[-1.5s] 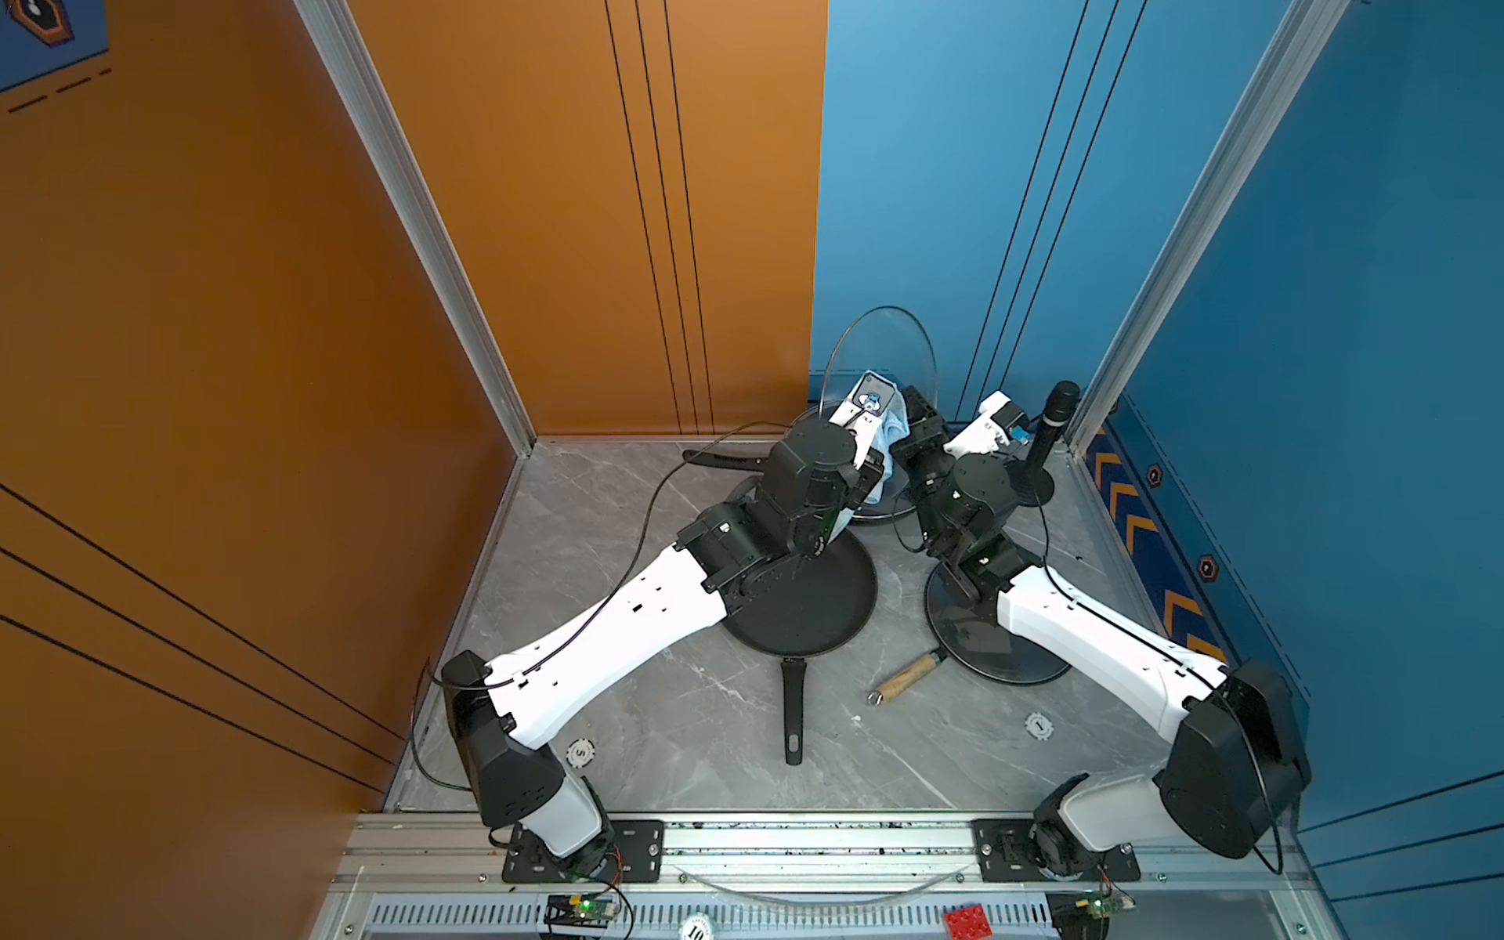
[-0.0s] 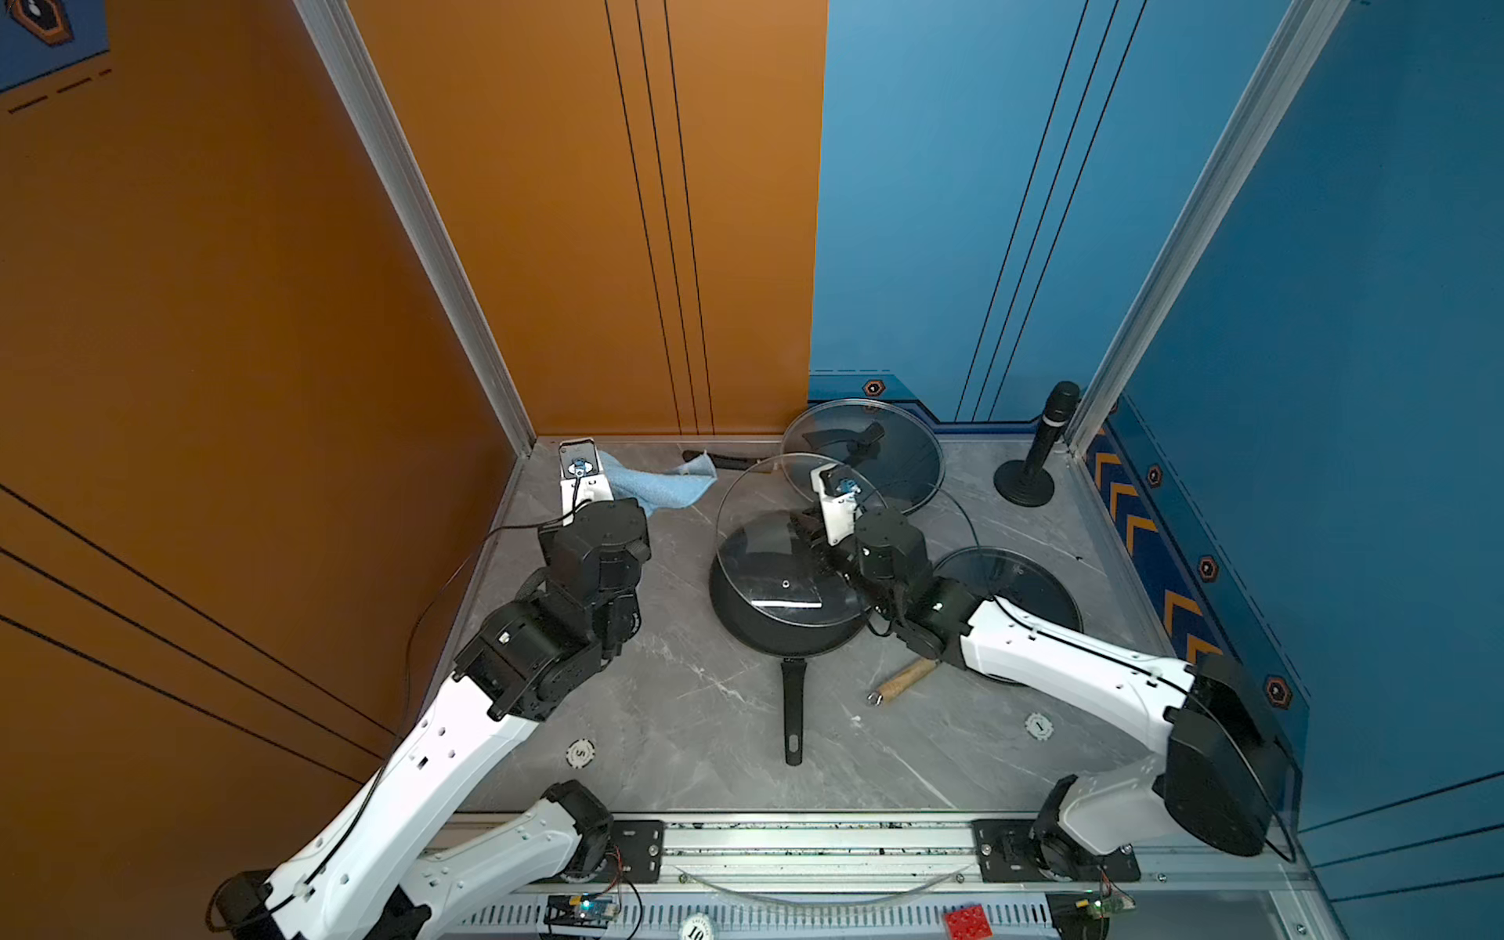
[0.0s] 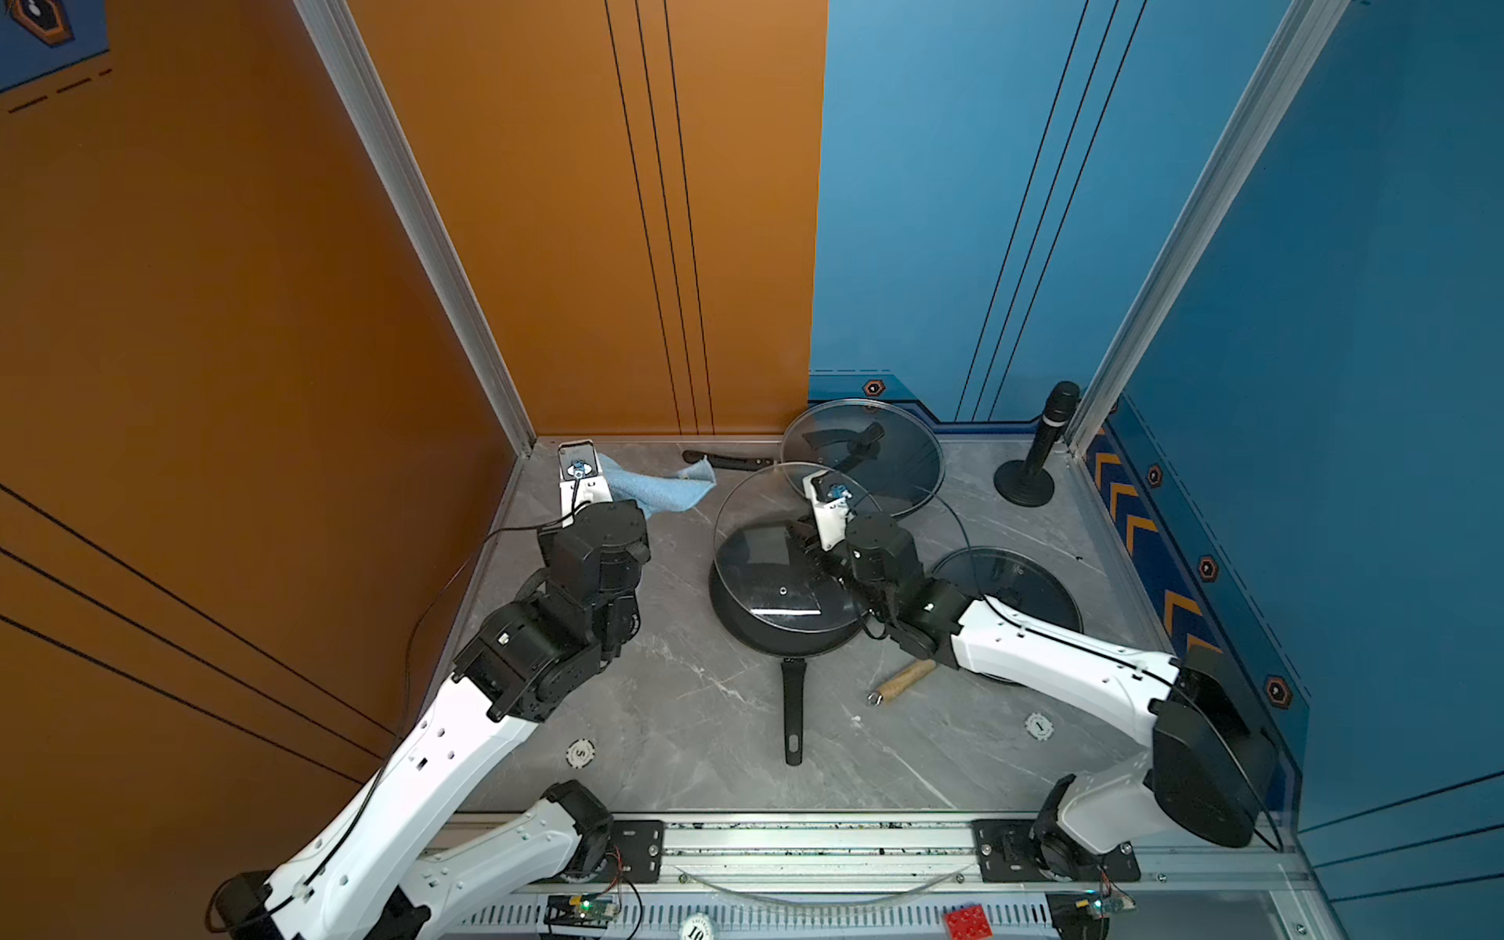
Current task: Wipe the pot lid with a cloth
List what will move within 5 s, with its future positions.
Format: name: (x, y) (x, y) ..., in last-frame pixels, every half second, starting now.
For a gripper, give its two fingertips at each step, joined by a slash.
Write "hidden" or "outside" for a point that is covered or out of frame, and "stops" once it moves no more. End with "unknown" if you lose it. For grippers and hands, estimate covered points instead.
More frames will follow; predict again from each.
light blue cloth: (646, 491) (639, 500) (633, 508) (640, 508) (644, 508) (644, 508) (659, 512) (682, 517) (725, 518) (763, 517) (764, 491)
small glass lid with knob: (790, 548) (790, 565) (790, 580) stops
left gripper: (618, 489)/(632, 496) (611, 497)/(625, 504) (605, 505)/(619, 512) (614, 503)/(628, 510) (618, 500)/(632, 507) (618, 499)/(632, 506) (632, 494)/(646, 501) (654, 489)/(668, 496) (700, 489)/(714, 496) (741, 485)/(755, 492) (744, 458)/(757, 466)
right gripper: (787, 538)/(806, 529) (784, 558)/(804, 548) (780, 576)/(801, 566) (780, 576)/(801, 566) (780, 576)/(801, 566) (777, 576)/(803, 566) (766, 555)/(799, 551) (755, 523)/(795, 526) (806, 480)/(839, 484) (849, 440)/(876, 438) (845, 426)/(870, 427)

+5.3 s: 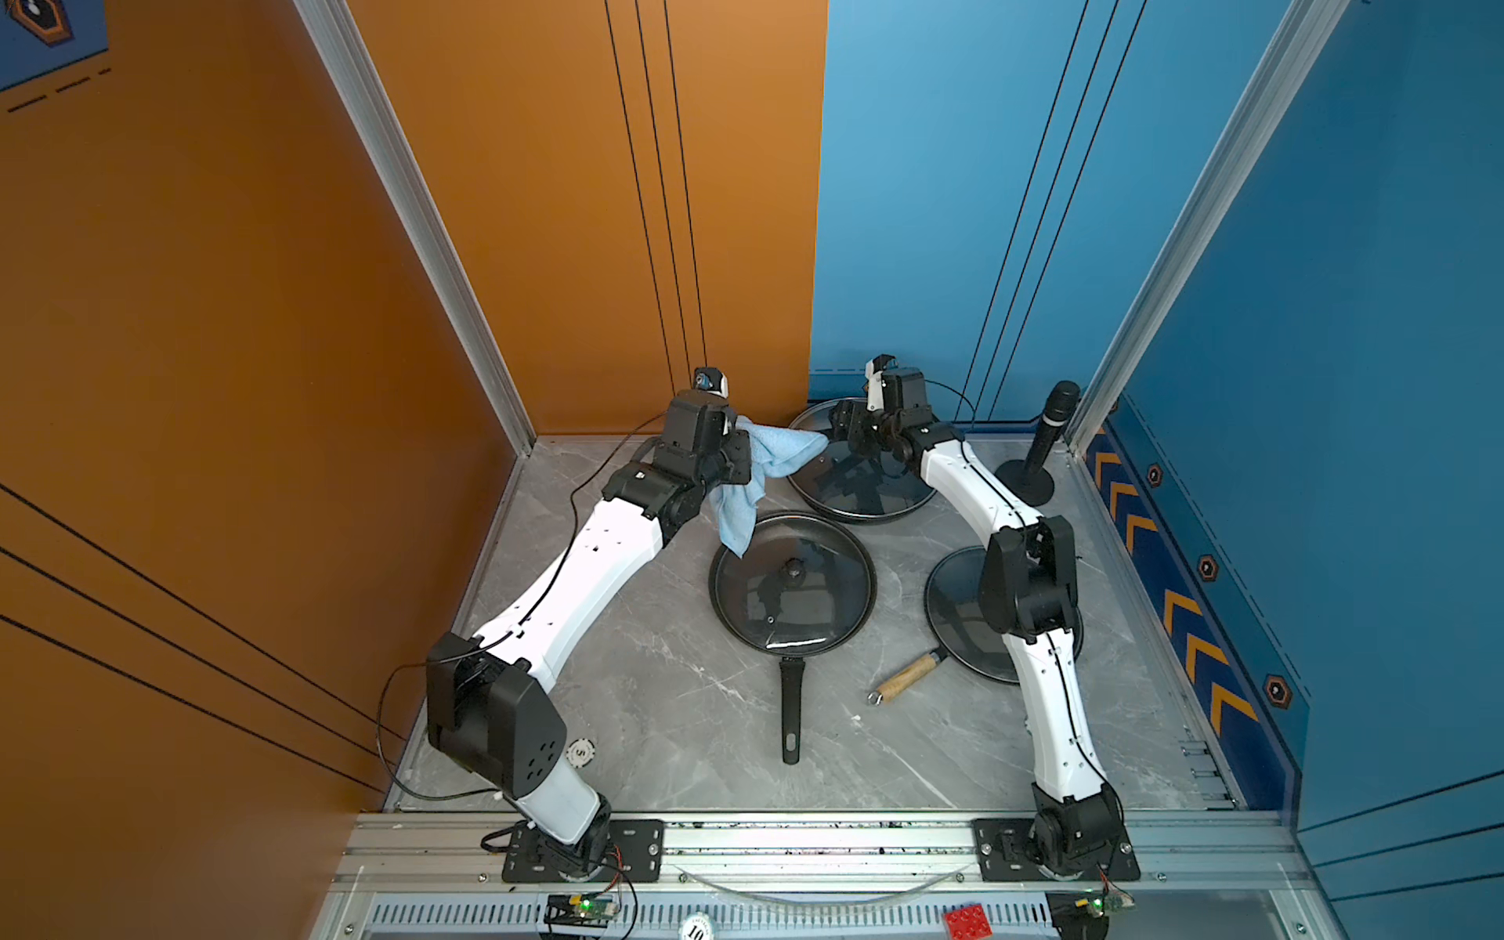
light blue cloth: (757, 472) (773, 465) (820, 465) (819, 454) (801, 443) (791, 441) (760, 433) (727, 458) (716, 470) (713, 484) (707, 493)
small glass lid with knob: (792, 580) (792, 580) (792, 580) (790, 584) (784, 596) (778, 609) stops
large glass lid: (862, 458) (862, 458) (865, 458) (865, 464) (863, 476) stops
left gripper: (738, 439)/(750, 449) (752, 432)/(764, 442) (804, 432)/(813, 442) (794, 425)/(804, 435) (773, 418)/(783, 427) (769, 412)/(779, 421) (747, 399)/(757, 409) (715, 420)/(727, 430) (705, 430)/(716, 440) (702, 443)/(714, 452) (698, 451)/(710, 461)
right gripper: (834, 425)/(860, 437) (846, 421)/(865, 432) (869, 414)/(888, 423) (865, 430)/(883, 440) (866, 449)/(883, 452) (859, 466)/(876, 456) (852, 454)/(870, 446) (838, 430)/(857, 446) (843, 452)/(863, 466) stops

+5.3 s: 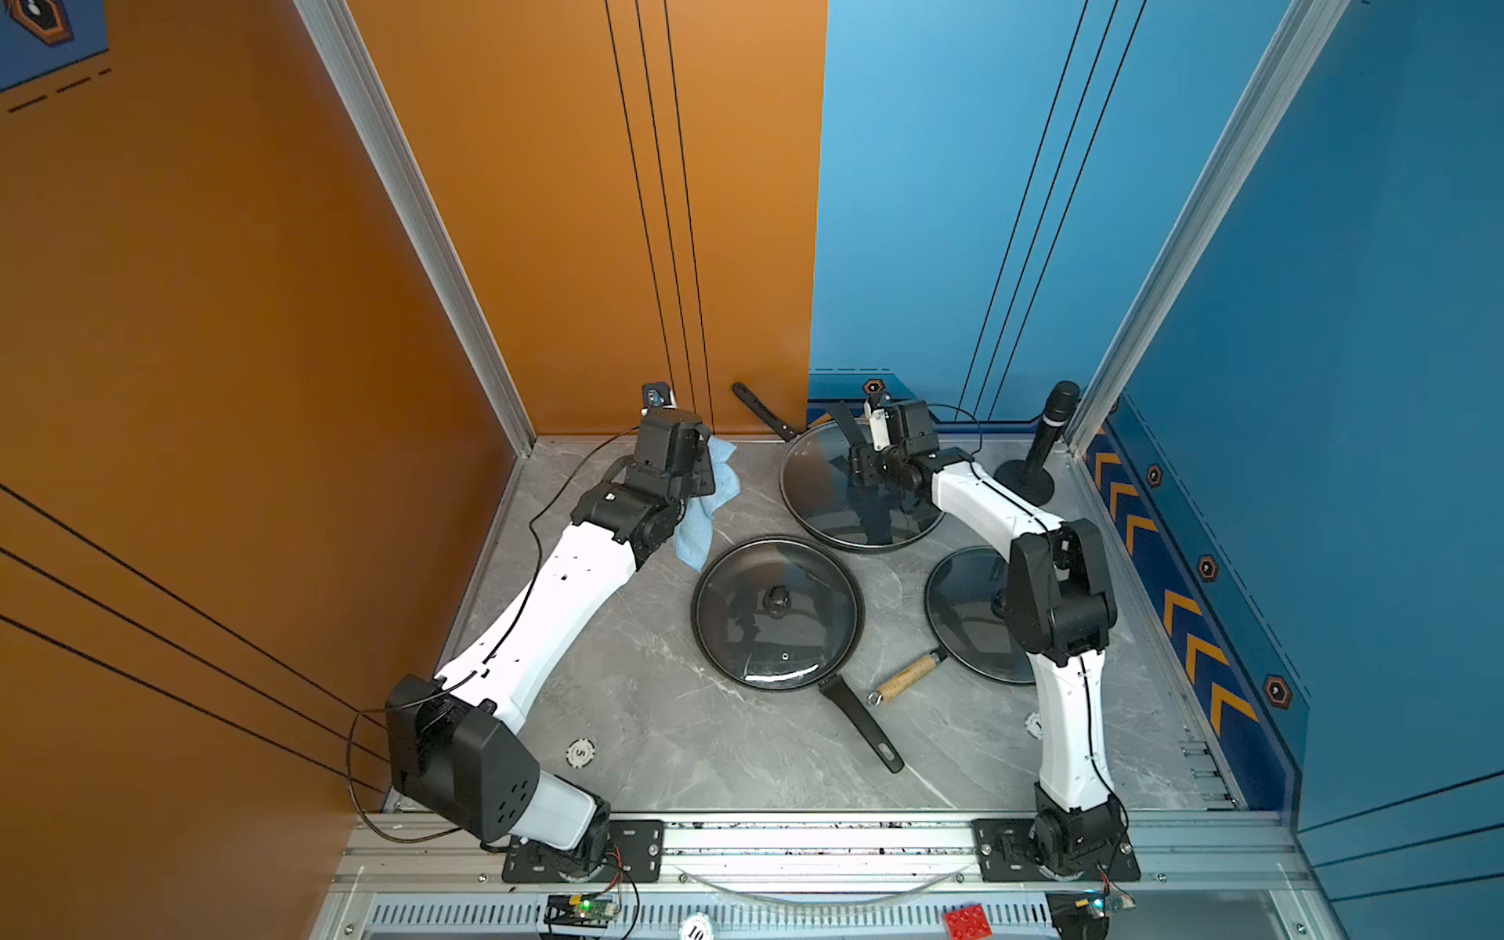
light blue cloth: (705, 498) (703, 496) (717, 498) (715, 512) (721, 513) (749, 499) (765, 470) (751, 443) (758, 444) (828, 399) (776, 412)
large glass lid: (862, 484) (862, 484) (862, 484) (869, 464) (859, 431) (791, 425) (752, 423) (767, 412) (811, 397) (788, 409) (787, 412)
left gripper: (696, 456)/(707, 465) (693, 454)/(705, 463) (710, 458)/(721, 468) (703, 475)/(715, 484) (706, 480)/(718, 490) (734, 470)/(744, 480) (752, 440)/(761, 452) (740, 415)/(750, 427) (752, 419)/(762, 431) (814, 364)/(823, 376) (760, 385)/(769, 397)
right gripper: (848, 463)/(872, 468) (853, 468)/(874, 465) (855, 470)/(877, 468) (869, 446)/(885, 439) (874, 424)/(887, 412) (816, 424)/(828, 410) (775, 422)/(788, 408) (781, 414)/(795, 398) (818, 399)/(832, 383) (799, 412)/(813, 395) (796, 415)/(810, 398)

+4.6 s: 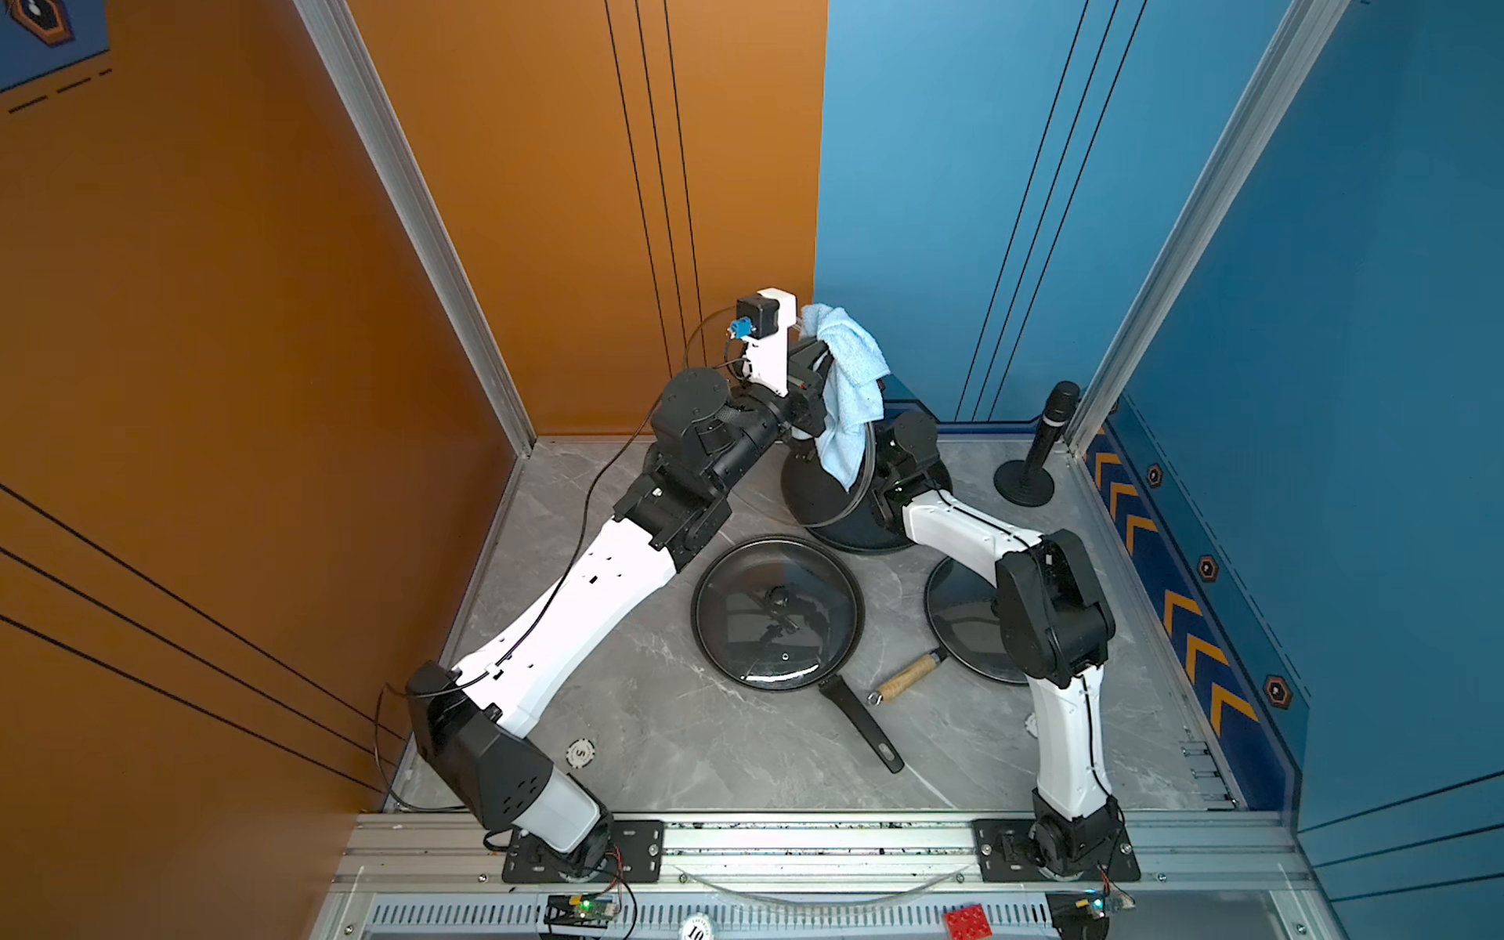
light blue cloth: (844, 388) (760, 418) (773, 389) (750, 383) (752, 456) (860, 423) (786, 458) (819, 445) (874, 460) (863, 469) (836, 448)
large glass lid: (780, 414) (789, 412) (796, 407) (799, 409) (806, 411) (808, 390) (830, 392) (838, 382) (828, 390) stops
left gripper: (827, 350)/(837, 362) (743, 394)/(753, 406) (755, 366)/(764, 378) (736, 364)/(745, 376) (745, 435)/(754, 446) (858, 397)/(865, 411) (777, 430)/(786, 443) (806, 419)/(815, 431) (862, 432)/(867, 446) (853, 437)/(858, 450) (823, 419)/(831, 431)
right gripper: (792, 416)/(806, 399) (797, 414)/(811, 398) (805, 409)/(819, 393) (808, 409)/(823, 392) (815, 411)/(830, 395) (818, 390)/(832, 374) (834, 392)/(848, 376) stops

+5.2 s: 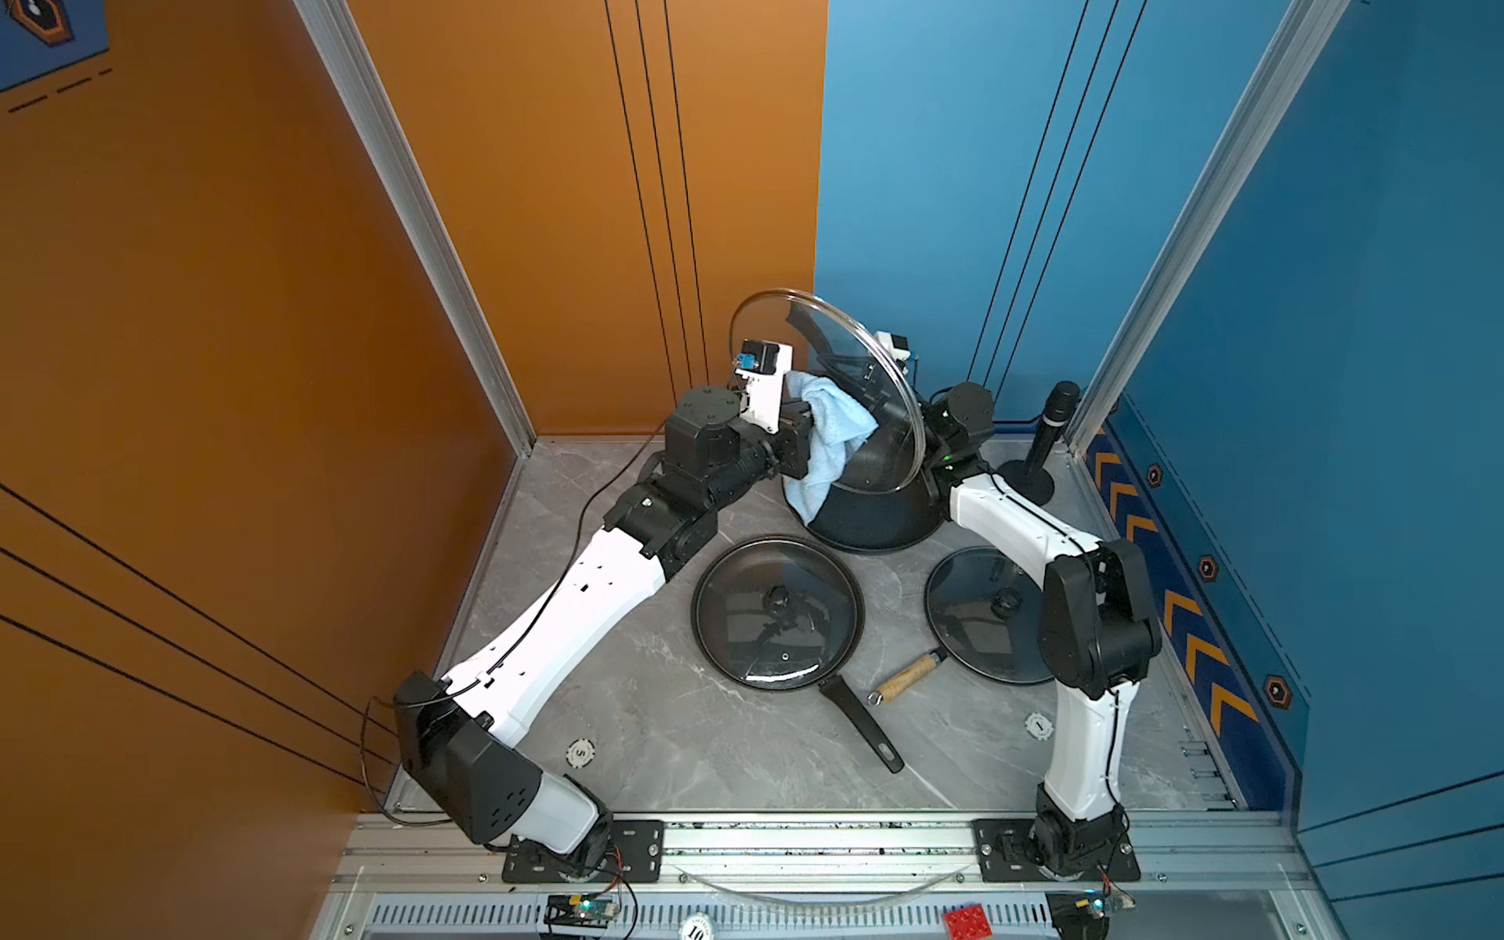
light blue cloth: (825, 439) (834, 437) (743, 451) (793, 389) (737, 407) (767, 423) (846, 443) (801, 466) (707, 458) (686, 469) (710, 493)
large glass lid: (825, 392) (804, 409) (806, 395) (798, 396) (790, 399) (788, 385) (787, 371) (794, 374) (805, 392) (818, 432) (834, 482)
left gripper: (811, 411)/(820, 423) (818, 409)/(827, 421) (731, 425)/(740, 437) (775, 363)/(784, 375) (720, 382)/(729, 393) (749, 396)/(759, 407) (830, 415)/(838, 428) (788, 438)/(797, 450) (696, 429)/(706, 441) (676, 439)/(688, 451) (698, 463)/(710, 475)
right gripper: (834, 390)/(848, 374) (813, 407)/(827, 390) (813, 392)/(827, 376) (805, 394)/(819, 377) (796, 396)/(810, 380) (793, 381)/(807, 365) (792, 367)/(806, 350) (799, 371)/(813, 354) (812, 386)/(828, 370) (818, 419)/(836, 407) (818, 461)/(839, 454)

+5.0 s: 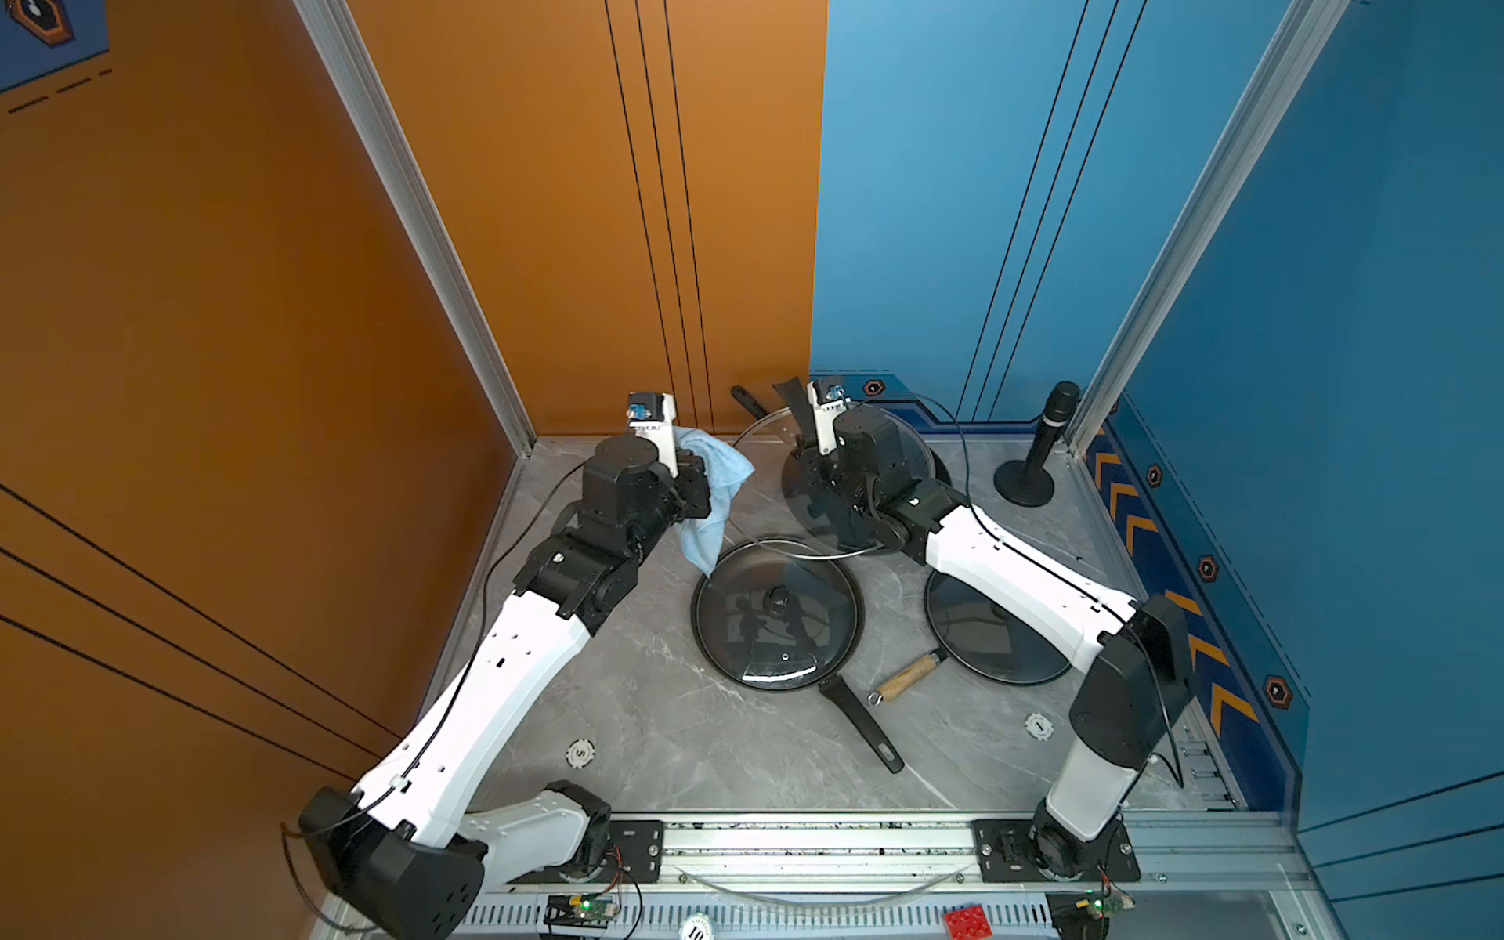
light blue cloth: (710, 493) (775, 511) (767, 492) (775, 489) (792, 509) (756, 489) (707, 448) (792, 436) (810, 442) (723, 452) (693, 449)
large glass lid: (834, 482) (849, 458) (856, 480) (864, 484) (864, 484) (872, 500) (875, 509) (835, 511) (816, 511) (840, 486) (860, 451)
left gripper: (698, 463)/(710, 475) (774, 474)/(783, 486) (773, 454)/(781, 465) (775, 453)/(783, 465) (799, 469)/(806, 481) (760, 448)/(768, 459) (697, 414)/(706, 426) (773, 418)/(781, 430) (786, 431)/(794, 442) (705, 427)/(715, 439) (689, 416)/(698, 428)
right gripper: (818, 461)/(839, 454) (825, 442)/(848, 434) (831, 461)/(852, 451) (839, 466)/(860, 455) (839, 466)/(861, 455) (842, 481)/(862, 466) (843, 494)/(860, 478) (807, 506)/(819, 488) (789, 512)/(800, 493) (812, 485)/(828, 469) (832, 444)/(853, 432)

